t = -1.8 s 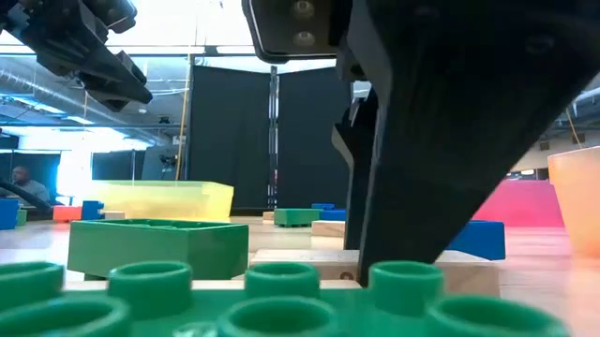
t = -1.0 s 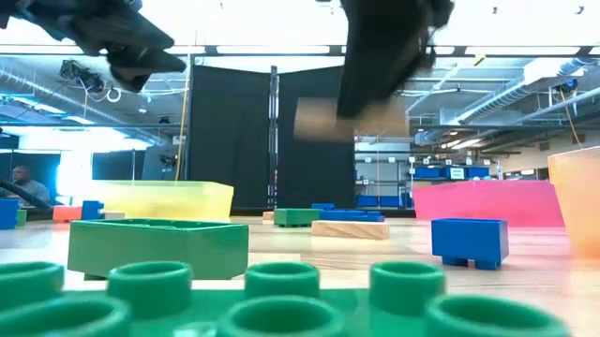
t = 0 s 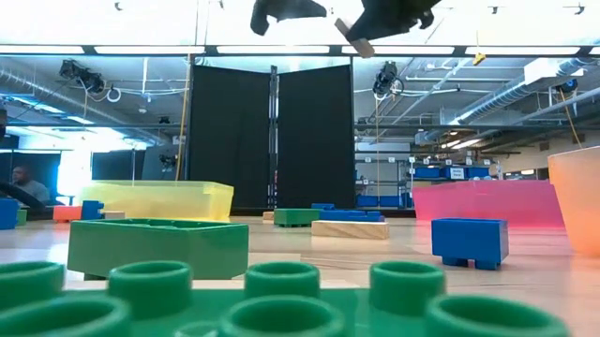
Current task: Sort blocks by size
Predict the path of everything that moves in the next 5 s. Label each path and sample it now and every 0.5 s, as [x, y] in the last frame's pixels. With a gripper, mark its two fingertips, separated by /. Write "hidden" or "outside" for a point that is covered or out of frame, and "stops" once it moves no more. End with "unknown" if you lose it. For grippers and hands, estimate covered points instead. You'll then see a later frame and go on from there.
wooden block: [354, 38] [348, 34] [323, 46] [298, 58] hidden hidden hidden hidden hidden hidden hidden
small blue brick: [323, 210] [323, 210] [323, 210] [323, 210] [323, 210] [323, 210] [323, 210] [323, 210] [323, 210] [325, 210] [346, 171]
robot's left gripper: [327, 12]/outside [331, 31]/[345, 15] [346, 31]/[350, 24] [314, 50]/[318, 46] [225, 109]/[230, 108] [196, 170]/[203, 167] [195, 171]/[212, 160] [195, 126]/[208, 112] [189, 99]/[200, 84] stops
robot's right gripper: [350, 42]/[358, 42] [345, 38]/[350, 36] [342, 36]/[347, 34] [345, 44]/[363, 41] [344, 54]/[364, 58] [322, 53]/[346, 63] [301, 145]/[331, 150] [306, 201]/[338, 201] [309, 218]/[338, 217] [313, 218]/[331, 218] [342, 195]/[355, 193]

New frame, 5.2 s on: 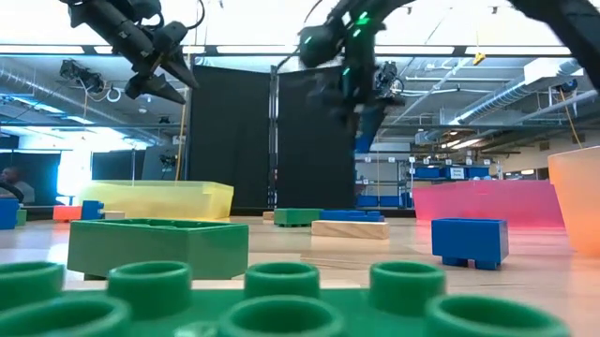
small blue brick: [360, 145] [439, 130] [497, 173] hidden hidden hidden hidden hidden hidden hidden hidden
robot's left gripper: [185, 103]/[197, 88] [189, 82]/[195, 66] [199, 66]/[207, 52] [208, 66]/[218, 51] [214, 65]/[223, 50] [119, 122]/[138, 119] [88, 135]/[111, 134] [73, 158]/[97, 169] [85, 181]/[102, 197] [75, 211]/[98, 226] [88, 215]/[104, 226]
robot's right gripper: [353, 153]/[365, 152] [434, 133]/[449, 131] [493, 186]/[514, 183] [492, 183]/[522, 179] [482, 141]/[514, 146] [481, 132]/[511, 139] [472, 129]/[500, 137] [469, 128]/[498, 137] [466, 127]/[494, 136] stops

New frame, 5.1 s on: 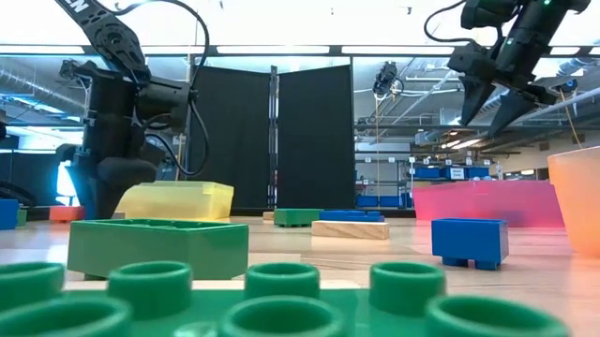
small blue brick: [92, 212] [100, 202] [147, 168] [245, 81] [309, 10] [324, 3] hidden hidden hidden [384, 45] hidden
robot's left gripper: [88, 216]/[103, 226] [88, 217]/[99, 222] [125, 189]/[136, 190] [262, 88]/[274, 75] [314, 15]/outside [347, 2]/outside [360, 8]/outside [360, 7]/outside [353, 17]/outside [323, 41]/[322, 21] [305, 62]/[305, 51]
robot's right gripper: [464, 126]/[491, 135] [463, 125]/[488, 134] [451, 99]/[471, 113] [431, 5]/[434, 31] outside outside/[344, 5] [337, 2]/[342, 11] [339, 5]/[341, 8] [341, 9]/[344, 13] [374, 54]/[380, 56] [429, 144]/[438, 145]

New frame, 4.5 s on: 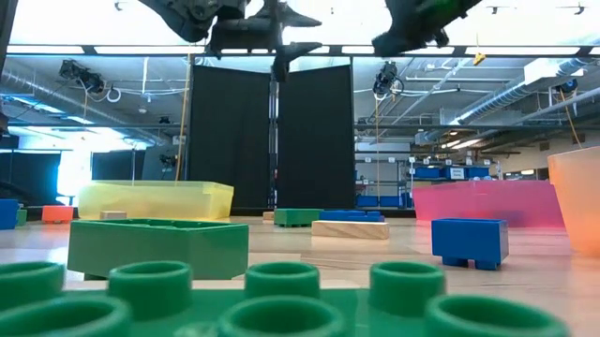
wooden block: hidden hidden hidden hidden hidden hidden hidden hidden hidden [561, 209] [468, 130]
robot's left gripper: [323, 41]/[322, 21] [305, 62]/[305, 51] [257, 53]/[260, 47] [231, 74]/[233, 68] [223, 71]/[226, 65] [223, 69]/[227, 63] [223, 69]/[227, 63] [223, 69]/[227, 62] [223, 69]/[227, 62] [223, 69]/[227, 62] [256, 38]/[258, 27]
robot's right gripper: [374, 54]/[380, 56] [429, 144]/[438, 145] [476, 192]/[491, 190] [476, 171]/[507, 172] [496, 130]/[536, 137] [541, 145]/[586, 147] outside outside outside [590, 231]/outside [478, 134]/[484, 138]

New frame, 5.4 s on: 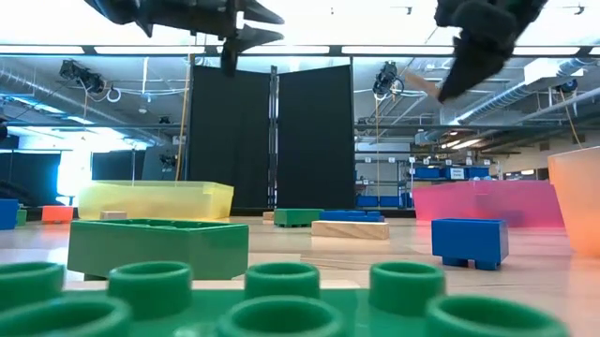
wooden block: [427, 87] [380, 51] [386, 60] [390, 68] [384, 74] [378, 79] [377, 80] [377, 81] [343, 109] [296, 129] [249, 149]
robot's left gripper: [285, 35]/[287, 22] [328, 24]/[331, 9] [376, 42]/[383, 29] [376, 68]/[384, 57] [367, 80]/[376, 71] [369, 81]/[376, 72] [366, 87]/[379, 72] [371, 80]/[376, 75] [339, 105]/[344, 101] [270, 102]/[274, 100] [219, 121]/[222, 119]
robot's right gripper: [443, 103]/[446, 105] [386, 69]/[390, 72] [391, 77]/[394, 79] [400, 89]/[403, 90] [395, 99]/[397, 98] [393, 100]/[396, 100] [391, 98]/[394, 97] [391, 99]/[394, 98] [423, 122]/[429, 119] [446, 132]/[457, 130] [438, 128]/[457, 129]

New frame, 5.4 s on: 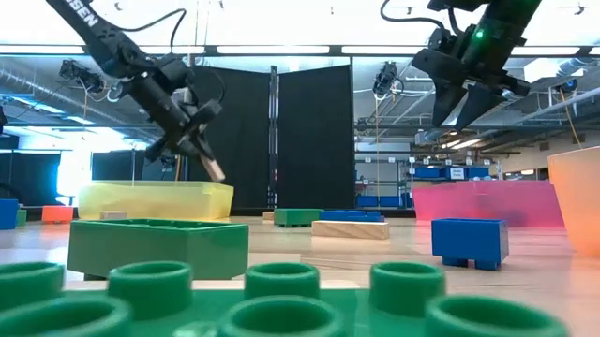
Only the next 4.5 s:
large green brick: [157, 250] [157, 250] [157, 250] [157, 250] [157, 250] [157, 250] [157, 250] [149, 249] [113, 248] [98, 256]
robot's left gripper: [208, 162]/[213, 159] [194, 175]/[202, 171] [184, 177]/[192, 174] [180, 167]/[188, 165] [186, 139]/[193, 137] [189, 102]/[197, 97] [172, 103]/[178, 98] [142, 104]/[146, 100] [136, 97]/[140, 93] [135, 97]/[139, 93]
robot's right gripper: [436, 127]/[457, 130] [426, 121]/[447, 126] [422, 119]/[443, 125] [410, 113]/[430, 121] [357, 62]/[371, 77] outside/[333, 13] outside/[302, 17] outside/[183, 68] [87, 281]/[237, 290] [71, 288]/[213, 288]

